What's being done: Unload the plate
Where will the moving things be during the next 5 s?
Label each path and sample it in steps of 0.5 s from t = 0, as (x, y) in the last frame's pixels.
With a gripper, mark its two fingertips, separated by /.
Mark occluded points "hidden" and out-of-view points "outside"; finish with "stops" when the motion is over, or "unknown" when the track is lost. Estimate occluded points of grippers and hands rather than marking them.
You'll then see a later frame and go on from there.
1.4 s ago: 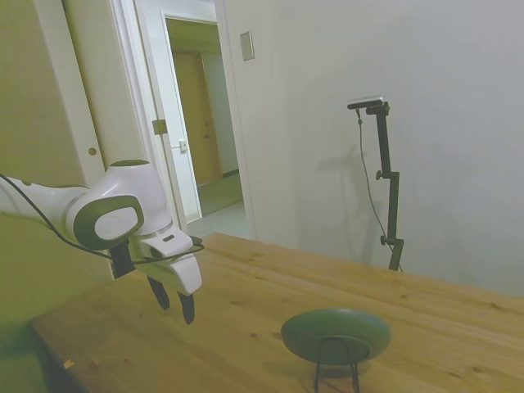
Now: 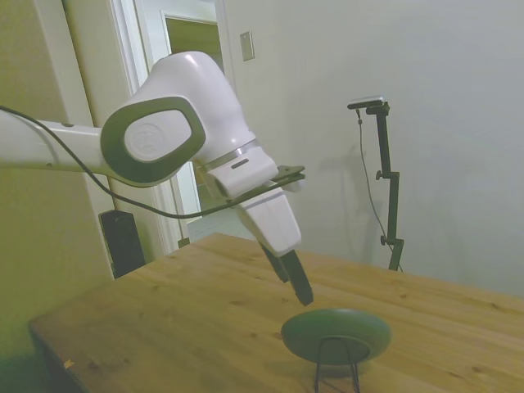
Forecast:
green plate: (336, 337) (336, 337) (336, 337) (336, 337) (336, 337) (336, 337) (334, 337) (332, 331) (345, 301) (354, 269) (355, 264)
gripper: (301, 297)/(282, 277) (328, 285)/(308, 267) (342, 301)/(324, 282) (343, 328)/(326, 308) (343, 332)/(326, 311) (350, 332)/(337, 316) (347, 331)/(341, 324) (346, 324)/(346, 324) (358, 287)/(358, 287) (371, 246)/(371, 246) (365, 258)/(365, 257)

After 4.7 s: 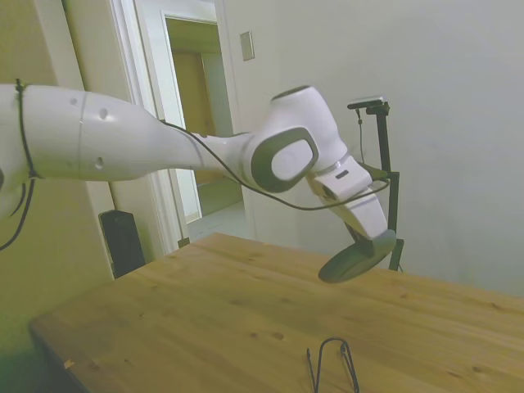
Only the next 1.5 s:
green plate: (358, 256) (353, 269) (348, 281) (344, 291)
gripper: (369, 252)/(369, 251) (357, 271)/(357, 271) (358, 303)/(358, 303) (357, 308)/(357, 307)

